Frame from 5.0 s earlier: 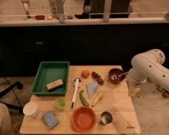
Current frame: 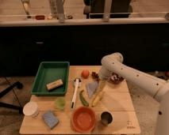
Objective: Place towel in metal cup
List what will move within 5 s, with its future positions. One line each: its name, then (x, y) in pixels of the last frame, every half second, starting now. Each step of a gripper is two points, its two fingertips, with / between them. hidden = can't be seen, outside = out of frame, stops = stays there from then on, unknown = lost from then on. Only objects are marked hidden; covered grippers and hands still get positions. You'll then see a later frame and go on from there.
robot's right gripper: (99, 90)/(98, 76) (98, 91)/(97, 77) (97, 91)/(96, 78) (97, 92)/(95, 79) (97, 92)/(94, 78) (94, 93)/(88, 79) (94, 93)/(87, 80) (94, 93)/(87, 80) (94, 94)/(87, 81) (94, 95)/(87, 82) (94, 95)/(87, 83)

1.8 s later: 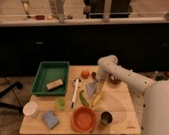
robot's right gripper: (97, 92)/(95, 78) (95, 92)/(90, 79) (94, 93)/(87, 80) (94, 93)/(87, 80) (94, 94)/(87, 81) (94, 95)/(87, 82) (94, 95)/(87, 82) (92, 94)/(88, 85) (90, 90)/(89, 88) (89, 88)/(89, 87) (90, 86)/(89, 85)

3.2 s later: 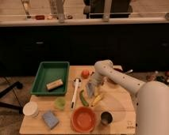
robot's right gripper: (94, 95)/(87, 83) (91, 92)/(88, 86) (90, 89)/(90, 88) (90, 87)/(89, 86) (91, 85)/(91, 84) (93, 84)/(92, 83) (96, 84)/(96, 83) (94, 85)/(93, 84) (91, 87)/(90, 85) (89, 89)/(88, 88) (88, 92)/(87, 91)

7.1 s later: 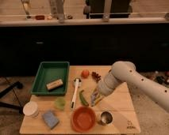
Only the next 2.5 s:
gray towel: (94, 98) (96, 102) (97, 106) (98, 112) (101, 117) (102, 118)
robot's right gripper: (92, 98)/(91, 96) (95, 101)/(94, 100) (95, 105)/(95, 104) (96, 112)/(96, 110) (99, 115)/(99, 114) (101, 116)/(100, 114)

